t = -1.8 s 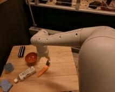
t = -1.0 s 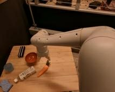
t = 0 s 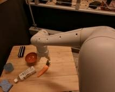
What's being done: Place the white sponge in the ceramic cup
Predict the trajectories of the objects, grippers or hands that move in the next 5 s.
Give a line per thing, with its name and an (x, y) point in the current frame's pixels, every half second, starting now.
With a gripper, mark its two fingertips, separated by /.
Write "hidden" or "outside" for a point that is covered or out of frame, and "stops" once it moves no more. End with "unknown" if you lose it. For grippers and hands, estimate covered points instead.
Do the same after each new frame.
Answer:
robot's right gripper: (38, 60)/(50, 59) (35, 63)/(47, 60) (21, 74)/(31, 67) (7, 85)/(18, 75) (1, 89)/(11, 77) outside/(9, 81) outside/(6, 81) outside/(5, 82) outside/(4, 80) outside/(6, 80) outside/(5, 83)

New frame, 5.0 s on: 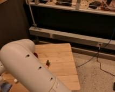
pale blue sponge: (6, 87) (6, 84) (2, 78) (0, 75) hidden (4, 68) (4, 68) (6, 67) (8, 67) hidden hidden
robot's right gripper: outside/(5, 83) (1, 84)/(2, 83) outside outside outside outside/(1, 64) (1, 65)/(2, 64) (4, 64)/(4, 63) (4, 67)/(8, 62) (1, 70)/(10, 60) (1, 70)/(11, 59)

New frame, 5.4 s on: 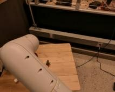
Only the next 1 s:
robot's right gripper: (1, 70)/(11, 60) (1, 65)/(13, 56) (5, 59)/(17, 52)

